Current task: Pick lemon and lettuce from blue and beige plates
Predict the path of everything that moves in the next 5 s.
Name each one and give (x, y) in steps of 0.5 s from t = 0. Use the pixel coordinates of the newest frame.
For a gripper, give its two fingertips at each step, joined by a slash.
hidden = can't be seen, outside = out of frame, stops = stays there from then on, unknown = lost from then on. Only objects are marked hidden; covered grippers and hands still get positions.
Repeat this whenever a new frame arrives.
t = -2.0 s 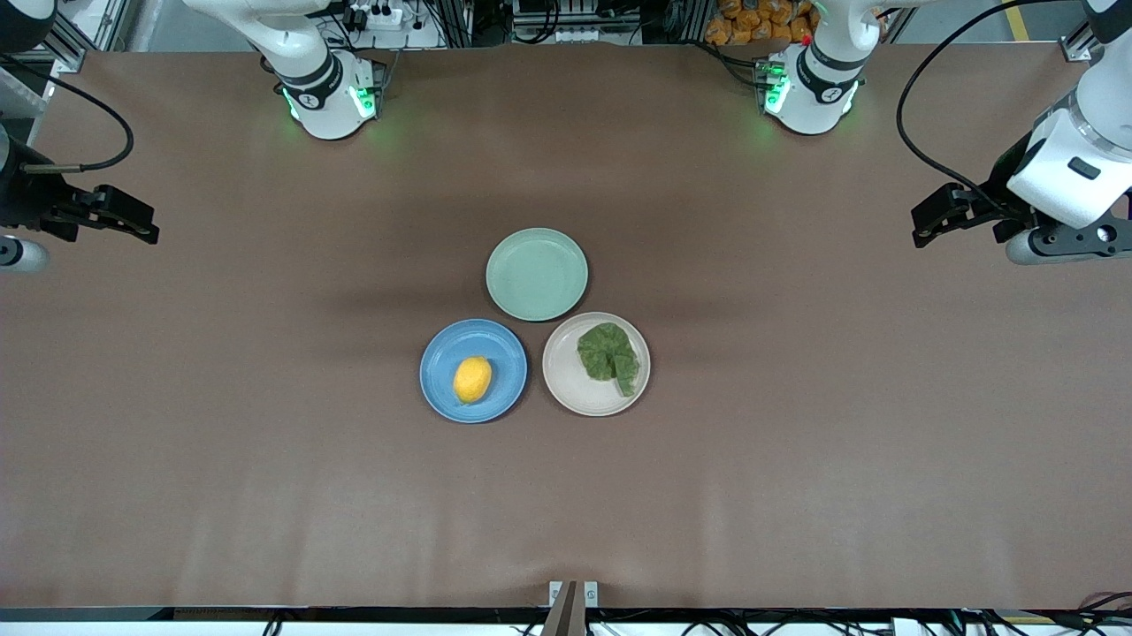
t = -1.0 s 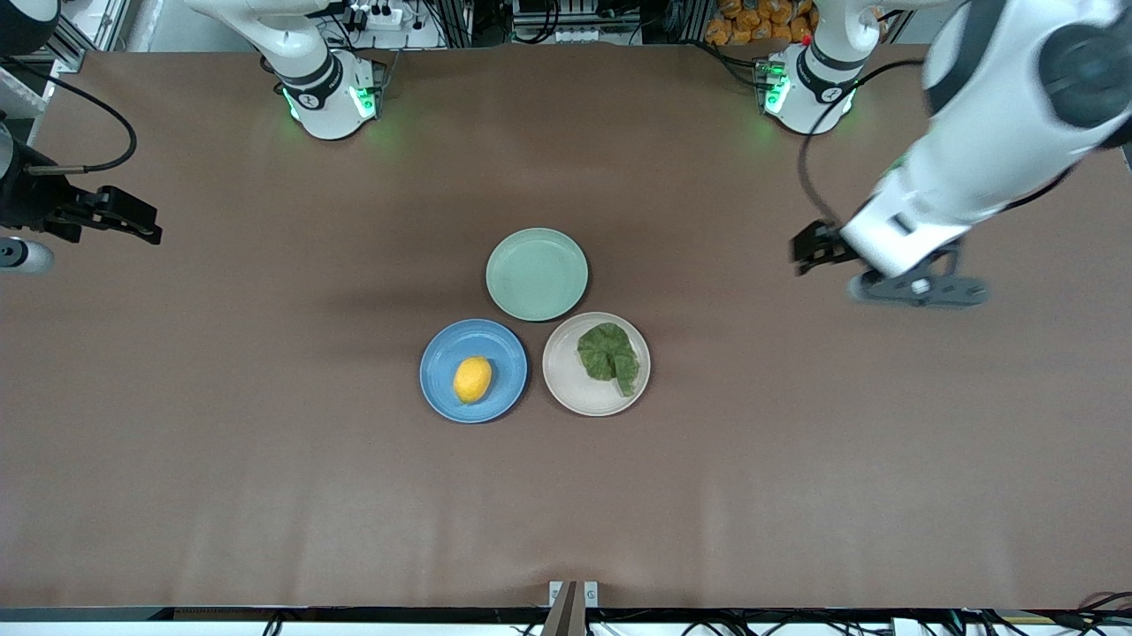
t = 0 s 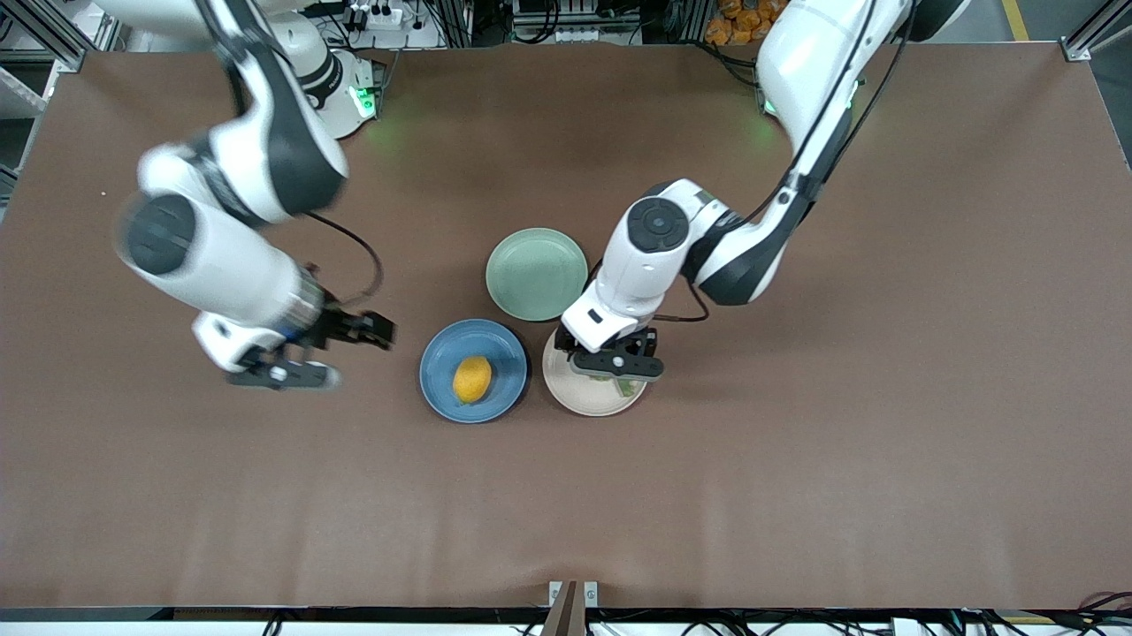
yellow lemon: (472, 380) (472, 380) (472, 380) (471, 382) (431, 390) (344, 389) (298, 384) (281, 378) (283, 374) stops
green lettuce leaf: (608, 357) (608, 357) (608, 357) (610, 362) (623, 364) (658, 364) hidden (877, 345) (859, 343) (836, 341) (823, 344)
robot's left gripper: (570, 357)/(622, 363) (570, 353)/(618, 362) (584, 353)/(629, 363) (592, 359)/(618, 364) (607, 367)/(609, 367) (684, 364)/(686, 364) (783, 348)/(785, 348) (854, 340)/(856, 340) (839, 349)/(841, 348) (824, 336)/(826, 336) (812, 342)/(827, 341)
robot's right gripper: (327, 343)/(384, 343) (419, 373)/(467, 378) (451, 367)/(496, 375) (458, 371)/(491, 378) (431, 379)/(461, 386) (299, 384)/(331, 382) (270, 380)/(299, 378) (261, 373)/(290, 373) (267, 370)/(299, 368) (249, 367)/(296, 364) (177, 330)/(238, 321)

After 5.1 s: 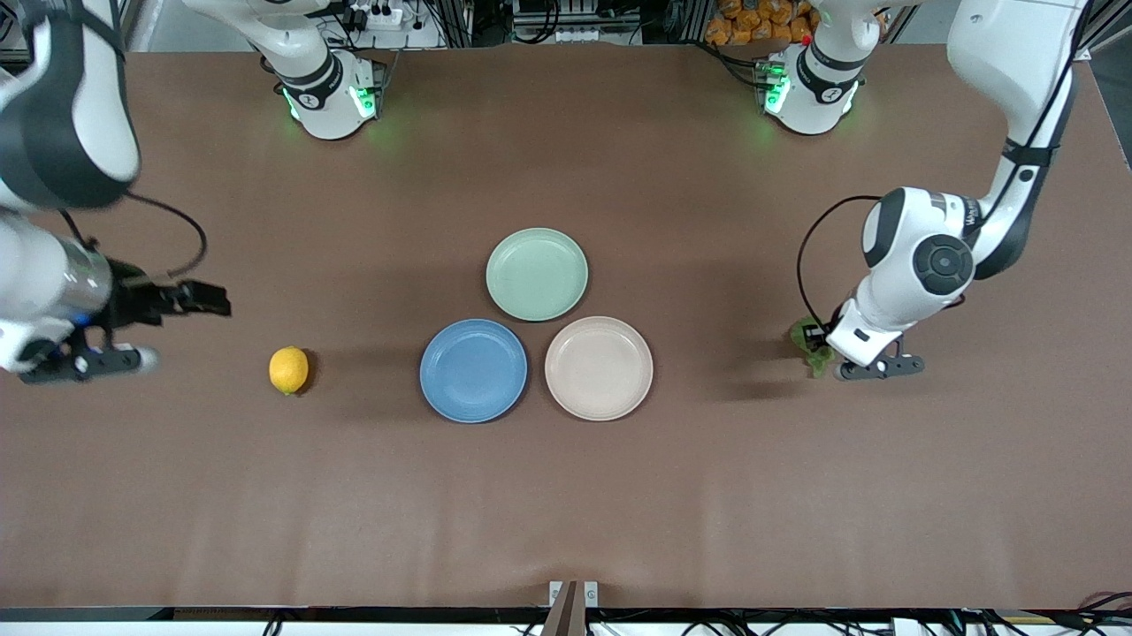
robot's left gripper: (814, 349)/(835, 346) (865, 358)/(926, 354) (911, 328)/(982, 325) (937, 311)/(1009, 305) (951, 311)/(1021, 304) (959, 299)/(1032, 292) (976, 275)/(1053, 270) (976, 267)/(1054, 263) (976, 255)/(1055, 250) stops
robot's right gripper: (163, 317)/(226, 308) (138, 270)/(210, 258) (144, 268)/(215, 257) (146, 260)/(217, 248) stops

